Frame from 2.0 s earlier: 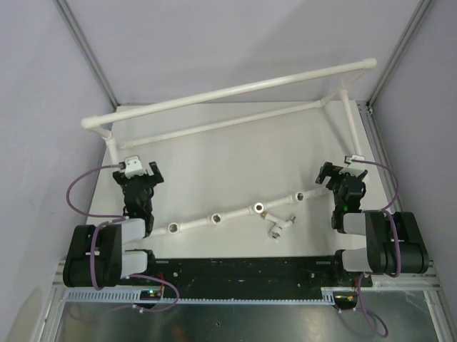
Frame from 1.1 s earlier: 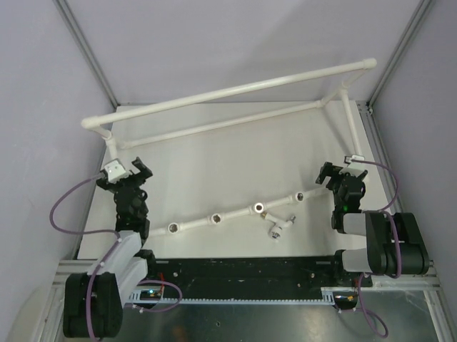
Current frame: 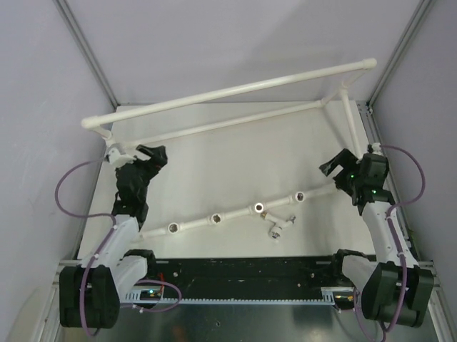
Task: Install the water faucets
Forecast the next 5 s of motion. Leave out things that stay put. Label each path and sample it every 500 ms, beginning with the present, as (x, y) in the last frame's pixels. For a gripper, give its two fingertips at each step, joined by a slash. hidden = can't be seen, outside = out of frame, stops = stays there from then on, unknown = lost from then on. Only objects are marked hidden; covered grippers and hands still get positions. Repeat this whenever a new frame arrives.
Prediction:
white faucet with chrome knob: (278, 224) (278, 224) (278, 224) (278, 224) (278, 224) (273, 222) (264, 219) (264, 215) (266, 216) stops
robot's left gripper: (147, 160)/(162, 147) (201, 167)/(222, 167) (211, 181)/(232, 186) (208, 188)/(229, 192) (207, 188)/(228, 192) (208, 187)/(229, 194) (222, 189)/(238, 210) (241, 202)/(253, 226) (253, 207)/(261, 228) (256, 209)/(263, 228) (260, 211)/(266, 226)
robot's right gripper: (321, 167)/(338, 180) (283, 201)/(303, 209) (273, 228)/(292, 235) (273, 231)/(288, 238) (272, 229)/(282, 234) (272, 231)/(280, 234) (265, 234)/(272, 236) (270, 231)/(276, 232) stops

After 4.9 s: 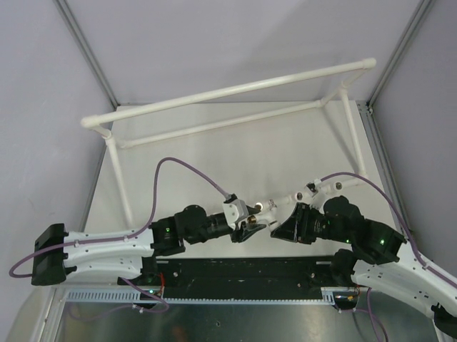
white faucet with chrome knob: (267, 217) (269, 216) (269, 216) (269, 217) (270, 218) (267, 217) (263, 214) (261, 210) (269, 213) (278, 217) (284, 217)
robot's left gripper: (261, 211)/(266, 224) (259, 211)/(265, 228) (262, 210)/(268, 225) (264, 214)/(267, 222) (268, 221)/(270, 228) (251, 199)/(255, 205) (251, 206)/(253, 210) (248, 201)/(249, 204) (255, 204)/(257, 206) (269, 213)/(270, 215) (273, 211)/(274, 212)
robot's right gripper: (272, 234)/(278, 235) (274, 233)/(279, 234) (274, 234)/(279, 234) (274, 235)/(280, 235) (277, 232)/(286, 232) (295, 221)/(303, 218) (295, 208)/(308, 199) (290, 213)/(301, 195) (280, 223)/(287, 202) (274, 222)/(280, 203) (275, 219)/(278, 209)

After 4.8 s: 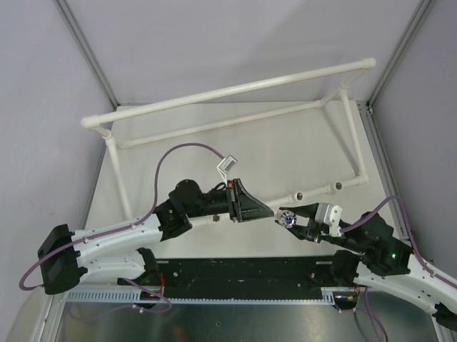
white faucet with chrome knob: (283, 217) (284, 217) (285, 216) (284, 218) (280, 222) stops
robot's left gripper: (273, 211)/(273, 213) (275, 212)/(275, 215) (268, 208)/(269, 220) (256, 208)/(262, 223) (258, 212)/(262, 230) (261, 217)/(264, 234) (262, 219)/(265, 234) (264, 220)/(266, 234) (265, 226)/(265, 230) (265, 226)/(266, 231) (261, 221)/(261, 226)
robot's right gripper: (275, 218)/(278, 208) (275, 221)/(278, 213) (276, 224)/(279, 217) (276, 230)/(278, 225) (272, 235)/(274, 230) (272, 237)/(273, 232) (272, 238)/(273, 233) (274, 238)/(274, 233) (274, 240)/(274, 234) (275, 238)/(277, 226) (273, 236)/(275, 222)

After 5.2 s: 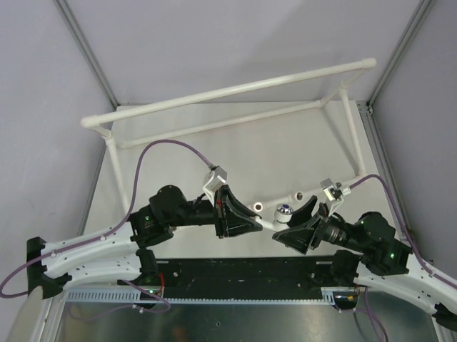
white faucet with chrome knob: (278, 221) (281, 218) (283, 216) (284, 216) (285, 216) (287, 216) (284, 212) (288, 210) (292, 207) (296, 205) hidden
robot's left gripper: (262, 220)/(262, 225) (265, 218)/(266, 223) (266, 215)/(267, 220) (269, 216)/(270, 220) (270, 216)/(271, 221) (271, 216)/(272, 220) (267, 213)/(269, 217) (265, 209)/(268, 217) (242, 193)/(250, 206) (219, 194)/(237, 203) (211, 192)/(232, 200)
robot's right gripper: (272, 234)/(273, 222) (270, 229)/(270, 221) (269, 229)/(269, 224) (269, 229)/(269, 224) (269, 228)/(269, 223) (272, 226)/(273, 218) (270, 220)/(271, 215) (269, 218)/(270, 214) (298, 211)/(299, 207) (289, 209)/(294, 206) (291, 211)/(297, 206)

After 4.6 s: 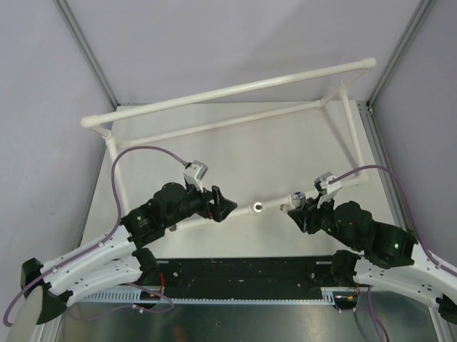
robot's left gripper: (216, 194)/(235, 202) (209, 192)/(230, 200) (213, 193)/(233, 200) (223, 197)/(236, 204) (228, 207)/(237, 212) (232, 208)/(238, 211) (231, 204)/(238, 207) (239, 190)/(246, 192) (246, 198)/(251, 199) (253, 199)/(257, 199) (255, 199)/(259, 199)
robot's right gripper: (289, 211)/(295, 208) (289, 210)/(295, 205) (270, 216)/(273, 209) (263, 210)/(266, 203) (259, 213)/(261, 206) (259, 213)/(261, 206) (260, 212)/(262, 205) (260, 211)/(262, 204) (261, 211)/(263, 204) (263, 213)/(264, 206) (260, 209)/(261, 201)

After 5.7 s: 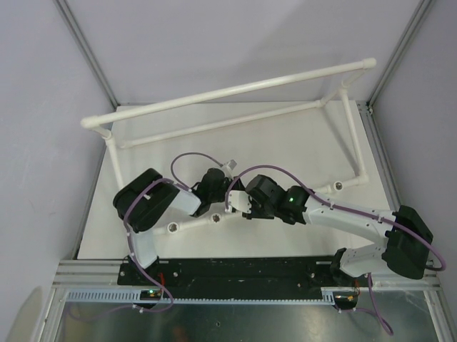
robot's right gripper: (260, 210)/(260, 202) (260, 210)/(260, 203) (258, 210)/(258, 203) (257, 211)/(258, 204) (256, 212)/(259, 205) (256, 212)/(259, 206) (255, 211)/(260, 206) (253, 210)/(259, 206) (253, 210)/(260, 208) (254, 221)/(260, 221) (257, 219)/(263, 219)

